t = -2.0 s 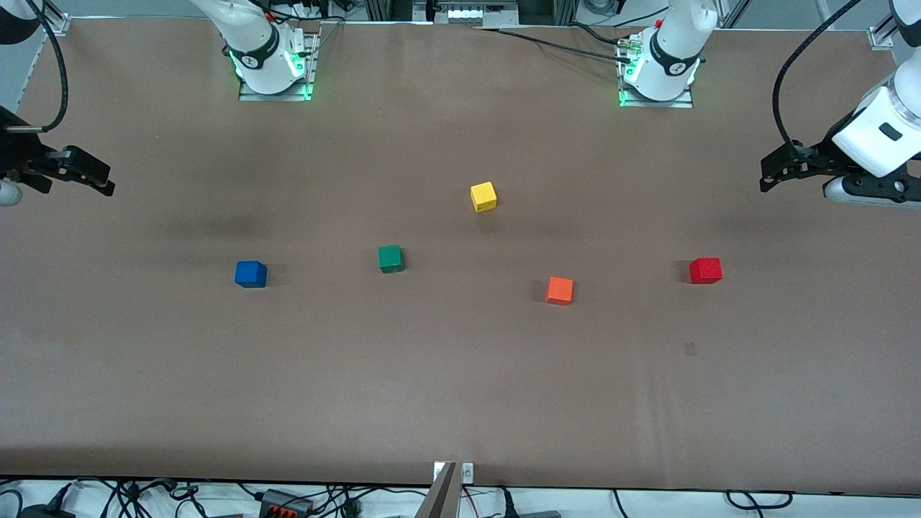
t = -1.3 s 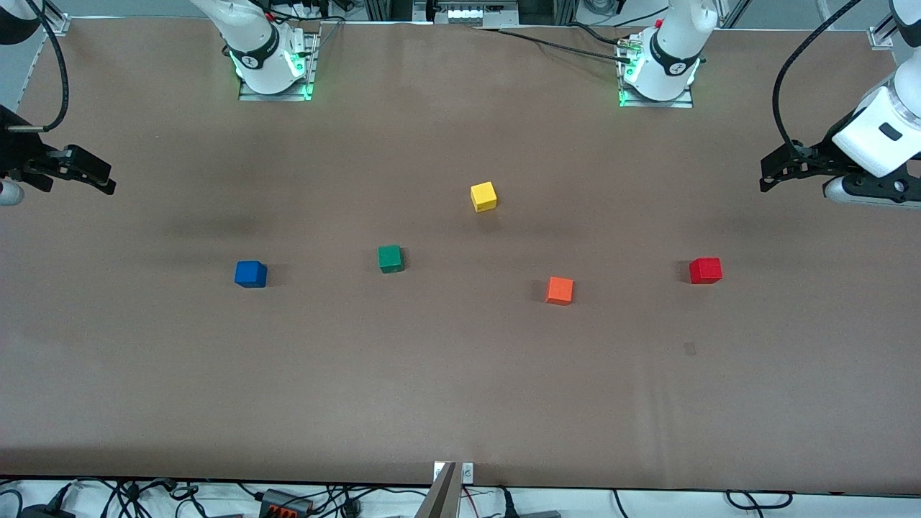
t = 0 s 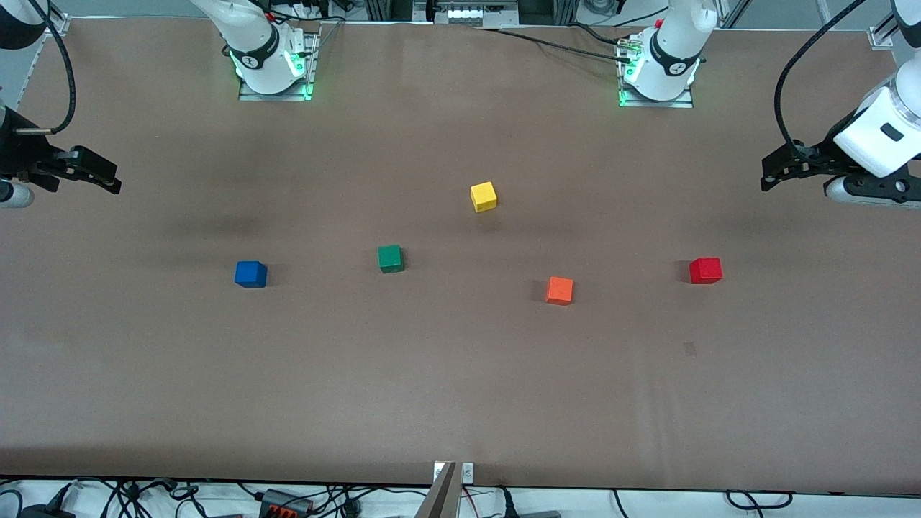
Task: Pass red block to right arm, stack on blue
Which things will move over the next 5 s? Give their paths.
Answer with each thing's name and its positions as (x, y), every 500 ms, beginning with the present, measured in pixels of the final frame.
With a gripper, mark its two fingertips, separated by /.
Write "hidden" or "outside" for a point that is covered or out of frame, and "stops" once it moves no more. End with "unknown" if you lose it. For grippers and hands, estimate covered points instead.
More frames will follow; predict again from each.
red block: (705, 270) (705, 270) (705, 270) (705, 270) (705, 270) (705, 270) (705, 270) (705, 270) (714, 268) (725, 264) (686, 254)
robot's left gripper: (764, 186)/(822, 191) (763, 184)/(820, 189) (764, 189)/(821, 194) (762, 210)/(816, 213) (735, 257)/(780, 260) (705, 264)/(745, 267) (690, 270)/(727, 273) (693, 274)/(715, 276) (704, 275)/(727, 280) (722, 263)/(747, 273) (675, 241)/(693, 260)
robot's right gripper: (59, 187)/(116, 189) (61, 188)/(118, 189) (65, 189)/(121, 191) (72, 194)/(128, 195) (88, 200)/(142, 201) (128, 215)/(179, 213) (169, 219)/(217, 213) (191, 218)/(239, 209) (190, 224)/(238, 214) (240, 235)/(280, 225) (310, 248)/(334, 243)

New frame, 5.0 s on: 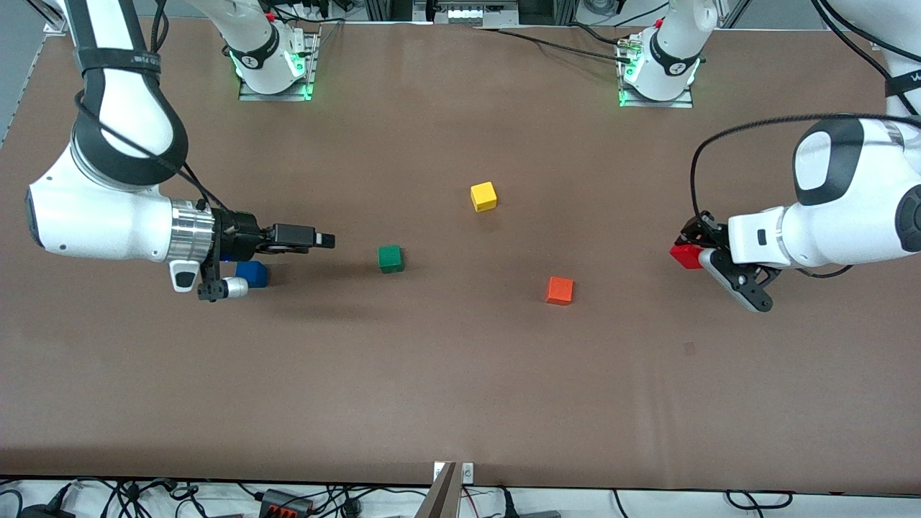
red block: (688, 255) (619, 232) (551, 236) (486, 247) (431, 236) (429, 237) (429, 238) (430, 242) (426, 248) (391, 263) (333, 271)
robot's left gripper: (677, 242)/(695, 260) (611, 215)/(615, 245) (544, 221)/(543, 254) (476, 235)/(478, 267) (421, 224)/(425, 255) (422, 226)/(425, 257) (422, 226)/(425, 257) (423, 229)/(427, 260) (432, 221)/(439, 274) (454, 222)/(459, 277) (509, 220)/(507, 274)
robot's right gripper: (308, 248)/(333, 242) (344, 256)/(354, 260) (373, 249)/(367, 251) (389, 246)/(376, 250) (422, 233)/(414, 237) (421, 236)/(416, 236) (434, 234)/(432, 233) (435, 235)/(434, 233) (432, 238)/(431, 236) (393, 257)/(397, 254) (328, 267)/(344, 259)

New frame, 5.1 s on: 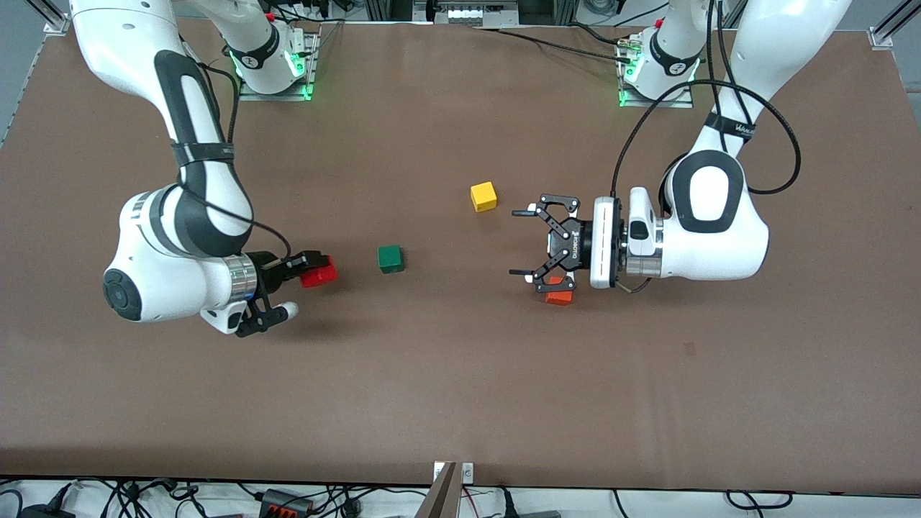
red block: (318, 272) (252, 270) (243, 249) (239, 258) stops
robot's left gripper: (513, 215)/(510, 268) (538, 210)/(542, 258) (612, 226)/(631, 266) (652, 223)/(691, 247) (684, 228)/(733, 244) (757, 216)/(815, 222) (756, 189)/(814, 196) stops
robot's right gripper: (303, 269)/(322, 261) (236, 267)/(259, 260) (228, 245)/(252, 241) (226, 252)/(251, 251) (220, 260)/(244, 260) (225, 263)/(249, 263) (228, 261)/(252, 261) (229, 260)/(252, 260) (224, 258)/(256, 259) (205, 256)/(247, 257) (145, 251)/(196, 252)

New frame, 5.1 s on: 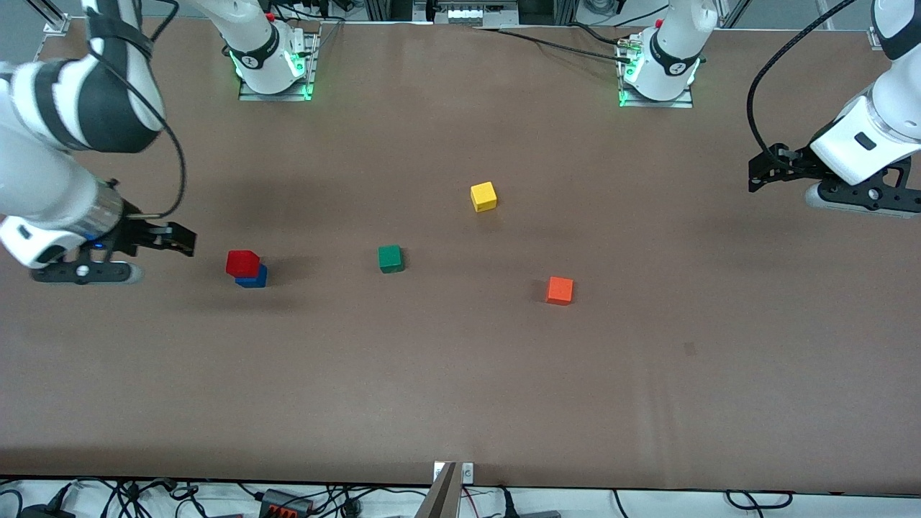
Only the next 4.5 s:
robot's right gripper: (135, 251)/(187, 251) (91, 249)/(146, 251) (32, 231)/(89, 236) (34, 221)/(91, 224) (43, 194)/(99, 196) (53, 192)/(109, 194) stops

